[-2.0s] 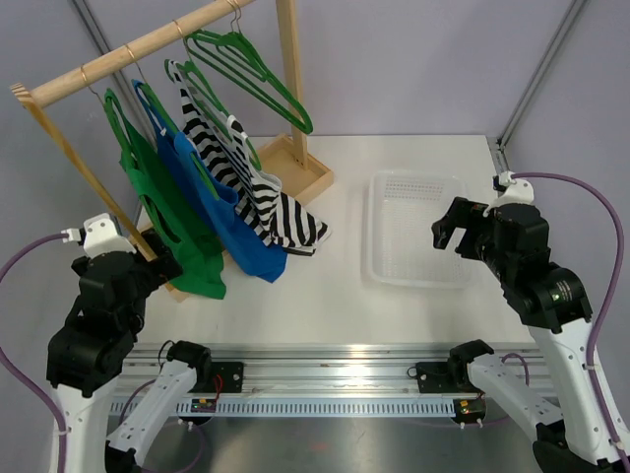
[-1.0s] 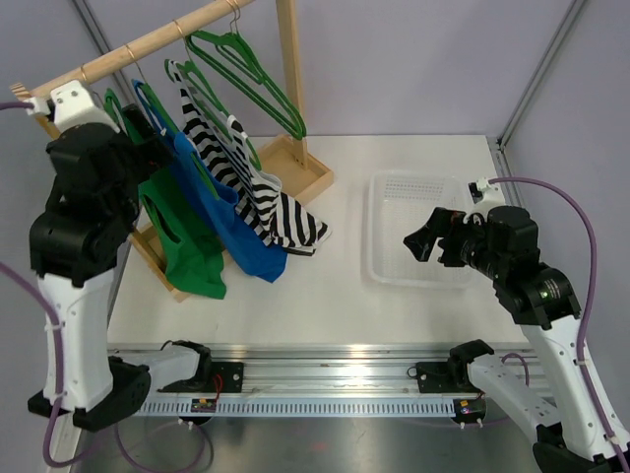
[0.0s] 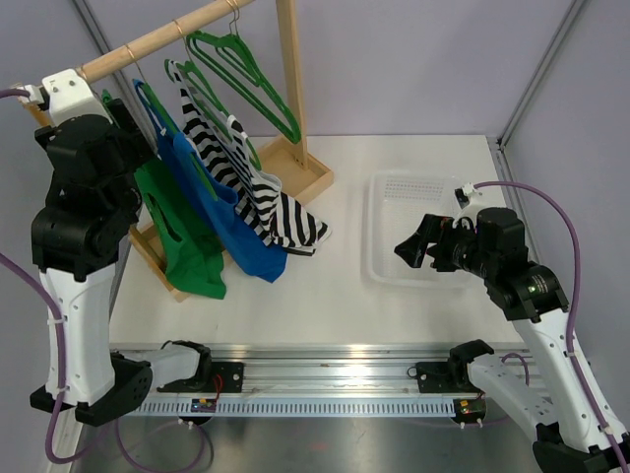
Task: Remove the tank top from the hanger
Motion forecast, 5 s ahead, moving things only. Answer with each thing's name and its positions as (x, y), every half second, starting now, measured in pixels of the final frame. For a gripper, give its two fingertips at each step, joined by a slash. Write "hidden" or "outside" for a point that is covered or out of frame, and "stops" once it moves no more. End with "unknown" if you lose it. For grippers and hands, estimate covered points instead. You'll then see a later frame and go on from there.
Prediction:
green tank top: (177, 222) (177, 222) (177, 222) (175, 224) (179, 228) (186, 246) (226, 265) (243, 276) (224, 281) (217, 285) (209, 299)
blue tank top: (217, 199) (217, 199) (217, 199) (217, 199) (217, 199) (219, 197) (230, 186) (234, 180) (221, 187) stops
green plastic hanger: (135, 163) (136, 163) (136, 163) (134, 163) (139, 178) (157, 229) (220, 274) (248, 299) (214, 304) (201, 311) (199, 315)
green plastic hanger: (172, 135) (172, 135) (172, 135) (172, 135) (172, 135) (175, 133) (189, 122) (197, 117) (186, 126) stops
robot's left gripper: (90, 148)/(128, 132) (115, 141)/(141, 133) (112, 140)/(126, 135) (117, 140)/(119, 139) (126, 133)/(127, 133) (149, 230)/(151, 229) (231, 292)/(232, 292) (244, 302)/(245, 302) (209, 310)/(210, 310) (196, 313)/(197, 313) (187, 330)/(187, 330)
robot's right gripper: (397, 248)/(427, 249) (397, 250)/(426, 251) (394, 252)/(424, 253) (394, 252)/(424, 253) (393, 253)/(422, 254) (383, 252)/(408, 251) (332, 274)/(350, 270) (310, 268)/(330, 261) (309, 264)/(330, 258) stops

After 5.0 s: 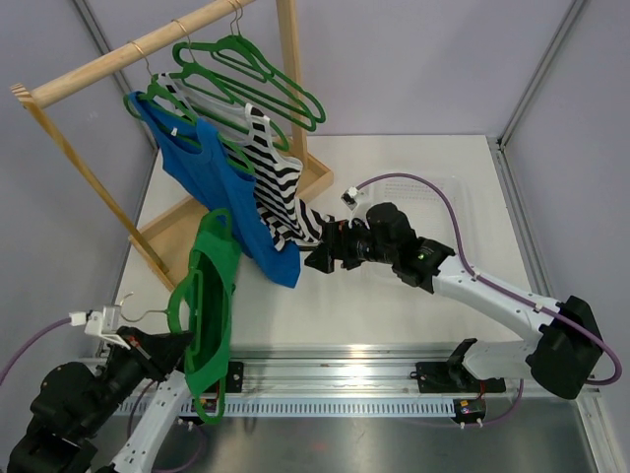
green tank top: (209, 301) (247, 294) (254, 291) (256, 288) (265, 274) (265, 274) (261, 278) (273, 282) (351, 298) (343, 302) (339, 303)
green plastic hanger: (199, 315) (254, 317) (261, 313) (262, 311) (270, 304) (268, 298) (233, 231) (169, 122) (145, 169) (153, 242) (147, 224)
robot's left gripper: (191, 332)/(192, 332) (242, 323)/(242, 323) (253, 316)/(253, 316) (252, 315)/(252, 315) (252, 318)/(253, 319) (252, 318)/(253, 318) (222, 251)/(222, 252) (171, 170)/(172, 170) (152, 230)/(153, 230) (147, 266)/(149, 266) (145, 237)/(146, 237)
robot's right gripper: (306, 261)/(329, 254) (301, 270)/(322, 255) (296, 268)/(310, 257) (311, 252)/(311, 252) (340, 220)/(340, 220) (345, 225)/(345, 225) (341, 263)/(341, 263) (357, 267)/(357, 267) (356, 238)/(356, 238) (313, 256)/(313, 256) (301, 255)/(333, 255)

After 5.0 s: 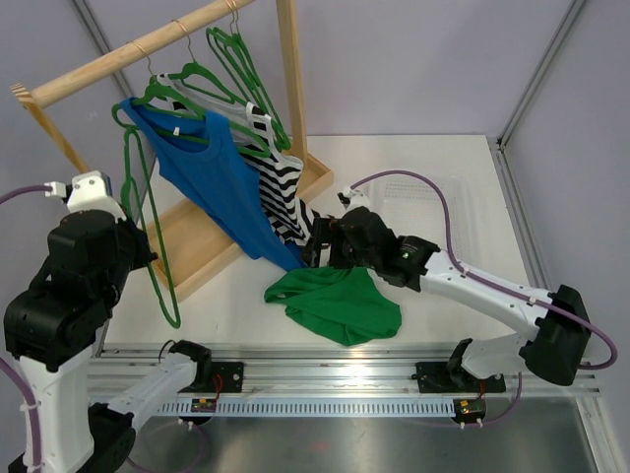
green tank top: (339, 303) (339, 303) (339, 303) (339, 303) (339, 303) (339, 303) (338, 303) (336, 304) (329, 299) (359, 213) (410, 199)
green plastic hanger: (147, 223) (128, 191) (112, 164) (109, 156) (110, 154) (109, 159) (114, 164) (114, 163) (111, 160) (106, 166) (104, 166)
robot's left gripper: (143, 233)/(144, 233) (122, 149)/(123, 148) (103, 150)/(104, 150) (108, 144)/(109, 143) (106, 143)/(107, 143) (105, 161)/(127, 145) (123, 207)/(162, 186) (156, 248)/(195, 239) (147, 252)/(188, 242) (136, 254)/(177, 241) (120, 252)/(160, 234)
robot's right gripper: (302, 255)/(333, 254) (311, 262)/(342, 258) (316, 265)/(346, 261) (313, 270)/(344, 264) (311, 269)/(342, 264) (312, 274)/(343, 267) (307, 296)/(335, 281) (318, 307)/(332, 299) (328, 284)/(329, 284) (377, 194)/(378, 194) (419, 186)/(426, 186)

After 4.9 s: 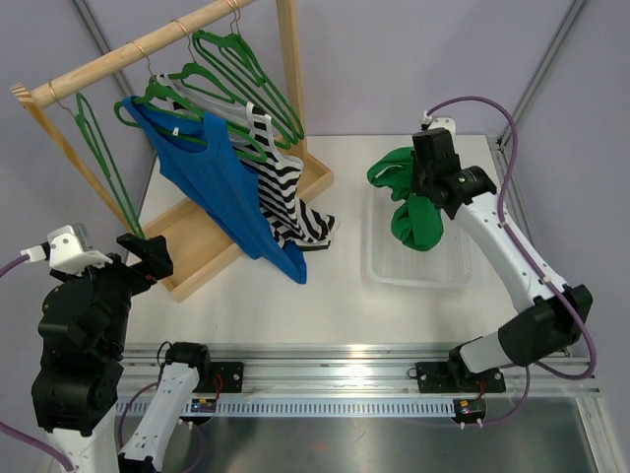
green tank top: (411, 195) (410, 222) stops
blue tank top: (219, 187) (219, 187) (219, 187) (220, 189) (222, 193) (222, 197) (222, 198) (217, 196) (210, 207) (221, 238) (250, 282)
green plastic hanger: (183, 121) (183, 121) (183, 121) (183, 122) (181, 125) (172, 131) (166, 130) (161, 129) (162, 157) (189, 216) (242, 291)
robot's left gripper: (120, 253)/(161, 235) (137, 204)/(175, 191) (137, 130)/(176, 109) (154, 122)/(195, 101) (157, 116)/(184, 103) (162, 113)/(168, 110) (160, 109)/(160, 109) (146, 95)/(146, 95) (146, 135)/(146, 135) (182, 195)/(183, 195) (237, 280)/(237, 280)
robot's right gripper: (423, 182)/(424, 182) (406, 185)/(442, 188) (401, 198)/(436, 203) (396, 208)/(430, 212) (391, 217)/(424, 220) (388, 218)/(420, 221) (388, 218)/(420, 220) (387, 218)/(419, 220) (383, 216)/(414, 218) (368, 216)/(394, 216) (314, 260)/(335, 253)

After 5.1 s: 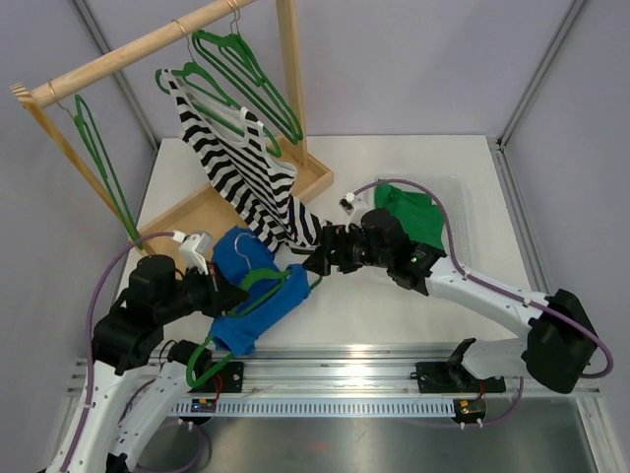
blue tank top: (258, 295) (270, 301) (267, 300) (268, 300) (269, 299) (275, 292) (274, 273) (283, 278) (296, 291) (309, 300) (314, 303)
green plastic hanger: (256, 311) (262, 312) (263, 304) (266, 300) (267, 301) (266, 301) (266, 243) (234, 127) (165, 114) (154, 156) (153, 161)
robot's left gripper: (249, 294)/(249, 294) (260, 294)/(261, 294) (261, 288)/(261, 288) (262, 283)/(262, 284) (263, 285)/(263, 285) (259, 292)/(259, 292) (253, 259)/(253, 259) (224, 140)/(224, 140) (133, 131)/(133, 131) (146, 176)/(146, 176) (153, 161)/(153, 161)
robot's right gripper: (304, 265)/(326, 260) (293, 268)/(315, 265) (300, 260)/(324, 259) (300, 269)/(321, 269) (313, 269)/(313, 269) (342, 249)/(342, 249) (343, 252)/(343, 252) (340, 285)/(340, 285) (359, 276)/(359, 276) (343, 257)/(343, 257) (307, 270)/(337, 262)

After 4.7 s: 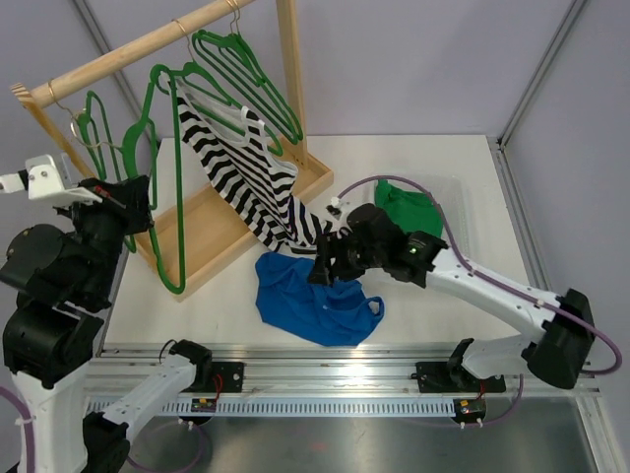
blue tank top: (314, 303) (314, 303) (314, 303) (314, 303) (314, 303) (314, 302) (326, 280) (355, 240) (387, 241) (407, 241) (407, 241)
green plastic hanger: (157, 171) (151, 156) (132, 143) (131, 147) (128, 155) (121, 157) stops
robot's left gripper: (145, 175)/(145, 175) (153, 146)/(154, 146) (114, 118)/(115, 118) (124, 131)/(124, 131) (116, 155)/(152, 136) (123, 216)/(165, 201) (180, 231)/(216, 229) (199, 237)/(232, 239) (191, 215)/(225, 214) (172, 137)/(213, 127) (189, 118)/(232, 103)
robot's right gripper: (309, 279)/(329, 273) (310, 265)/(340, 258) (317, 274)/(347, 266) (311, 279)/(341, 270) (307, 302)/(335, 286) (315, 301)/(318, 299) (320, 267)/(320, 267) (378, 199)/(378, 199) (420, 206)/(420, 206) (402, 206)/(438, 210) (397, 212)/(432, 215)

